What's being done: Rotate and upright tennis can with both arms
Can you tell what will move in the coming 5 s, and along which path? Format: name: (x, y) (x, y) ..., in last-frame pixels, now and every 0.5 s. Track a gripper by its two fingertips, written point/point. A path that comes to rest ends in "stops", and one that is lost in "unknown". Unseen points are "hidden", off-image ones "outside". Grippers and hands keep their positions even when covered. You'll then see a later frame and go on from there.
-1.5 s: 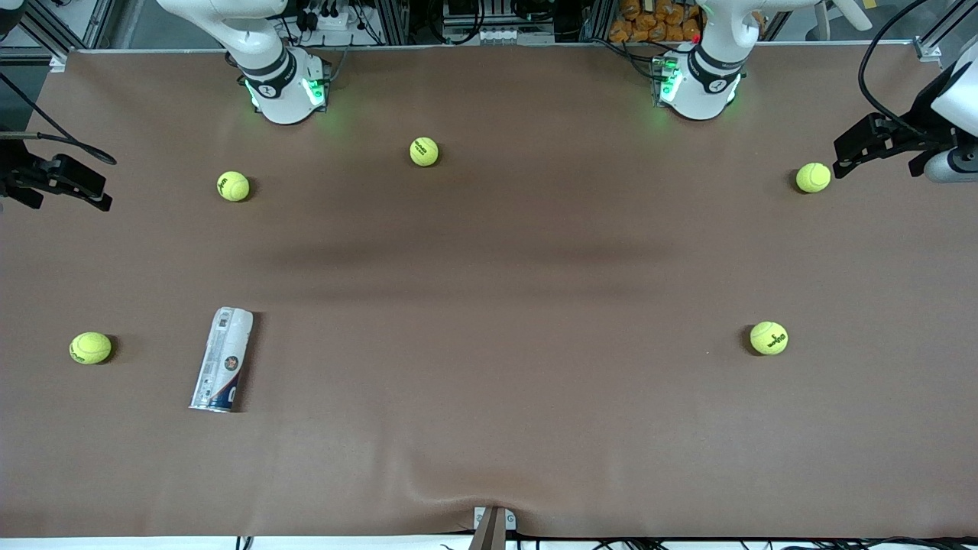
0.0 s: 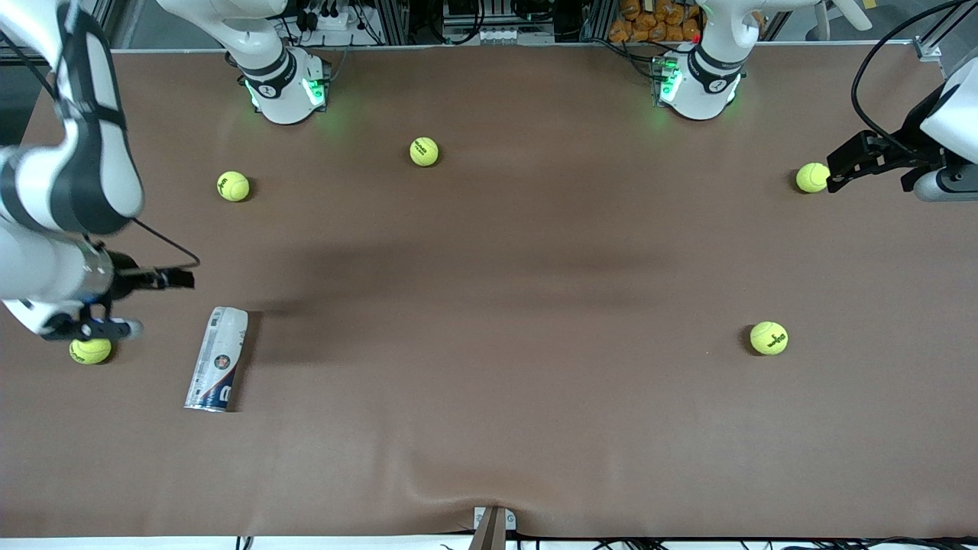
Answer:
white and blue tennis can: (217, 359) (217, 359) (217, 359) (217, 359) (229, 362) (260, 370) (310, 370) (394, 352) (464, 338) (472, 338) (480, 339)
robot's left gripper: (831, 188)/(900, 186) (823, 191)/(892, 191) (806, 192)/(875, 194) (788, 197)/(856, 201) (784, 201)/(851, 205) (781, 203)/(846, 207) (781, 204)/(846, 208) (774, 212)/(837, 216) (762, 231)/(822, 234) (761, 232)/(821, 235) (755, 234)/(814, 235)
robot's right gripper: (142, 287)/(191, 285) (168, 327)/(210, 323) (192, 341)/(230, 339) (198, 350)/(236, 347) (201, 359)/(240, 353) (211, 372)/(241, 361) (310, 377)/(338, 351) (435, 348)/(449, 316) (462, 357)/(462, 326) (478, 347)/(474, 318) (486, 350)/(480, 316)

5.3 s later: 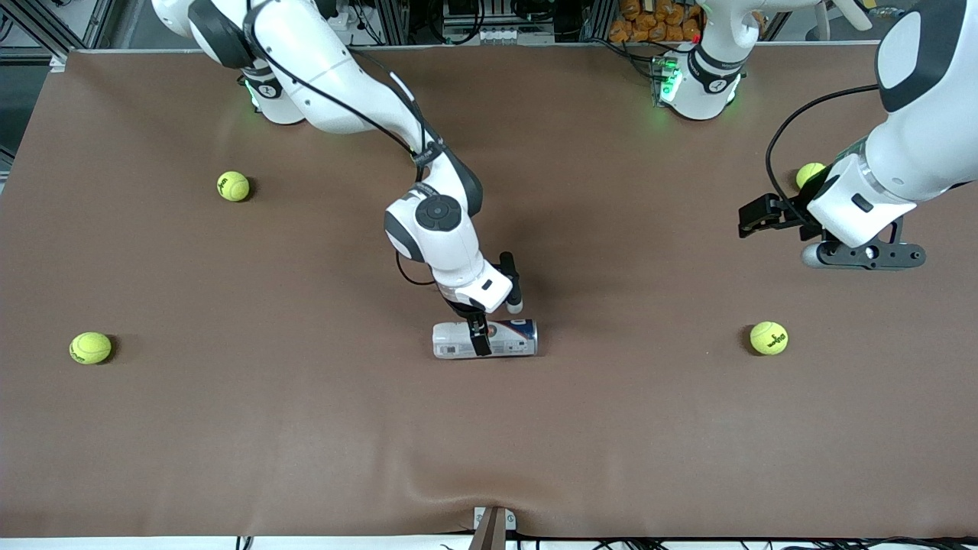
robot's left gripper: (741, 233)/(798, 235) (710, 239)/(758, 242) (691, 250)/(729, 249) (661, 252)/(692, 251) (616, 246)/(640, 242) (587, 245)/(597, 239) (559, 270)/(558, 269) (565, 322)/(565, 321) (554, 345)/(557, 344) (535, 353)/(539, 351) (520, 353)/(521, 352)
robot's right gripper: (486, 353)/(481, 317) (470, 327)/(479, 286) (370, 338)/(408, 303) (173, 305)/(228, 282) (54, 241)/(117, 226) (20, 207)/(82, 197) (37, 203)/(98, 201) (34, 189)/(96, 190) (48, 185)/(109, 187) (41, 183)/(103, 185) (30, 186)/(93, 181)

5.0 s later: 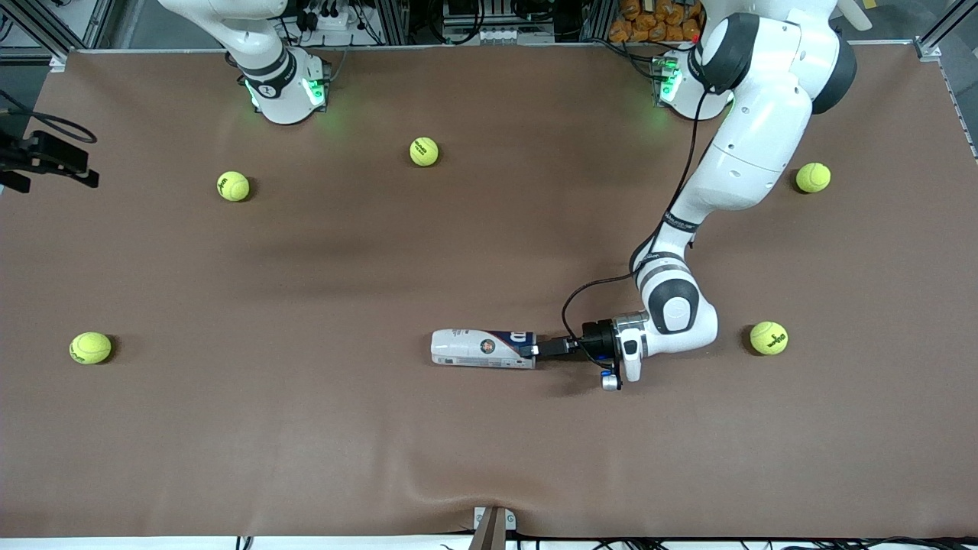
white and blue tennis can: (484, 348) (487, 354) (499, 334) (512, 304) (515, 280) (503, 268) (495, 263) stops
robot's left gripper: (520, 353)/(521, 352) (525, 360)/(526, 360) (524, 335)/(525, 335) (533, 301)/(535, 302) (497, 255)/(500, 256) (489, 248)/(491, 249) (472, 244)/(475, 245) (470, 249)/(473, 251) (451, 244)/(477, 259) (523, 209)/(581, 229) (726, 223)/(795, 226)
robot's right gripper: (30, 186)/(94, 181) (19, 183)/(74, 188) (45, 188)/(105, 192) (33, 187)/(95, 192) (31, 187)/(93, 191) (33, 186)/(96, 190) (35, 185)/(98, 190) (33, 185)/(95, 190) (27, 184)/(90, 190) stops

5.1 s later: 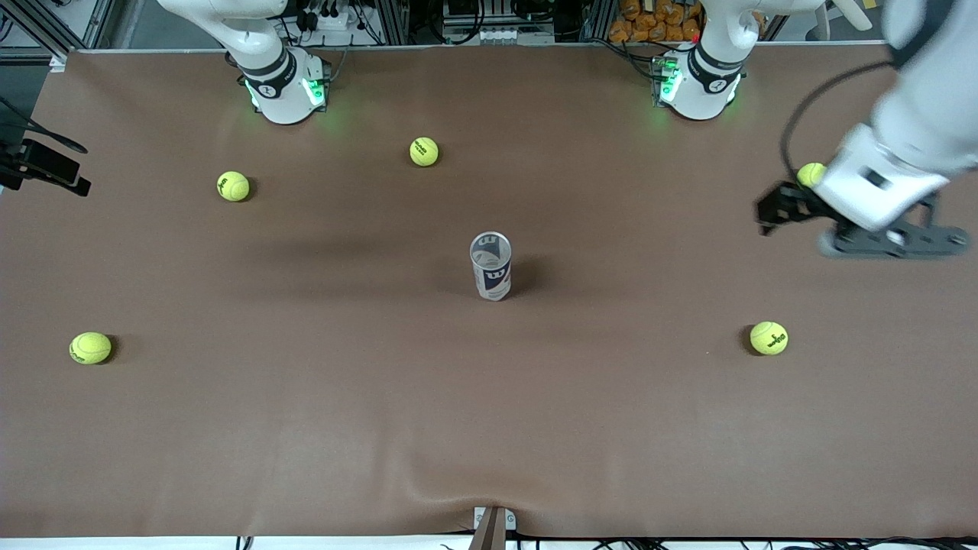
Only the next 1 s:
robot's left gripper: (767, 231)/(834, 232) (813, 217)/(876, 214) (827, 190)/(893, 187)

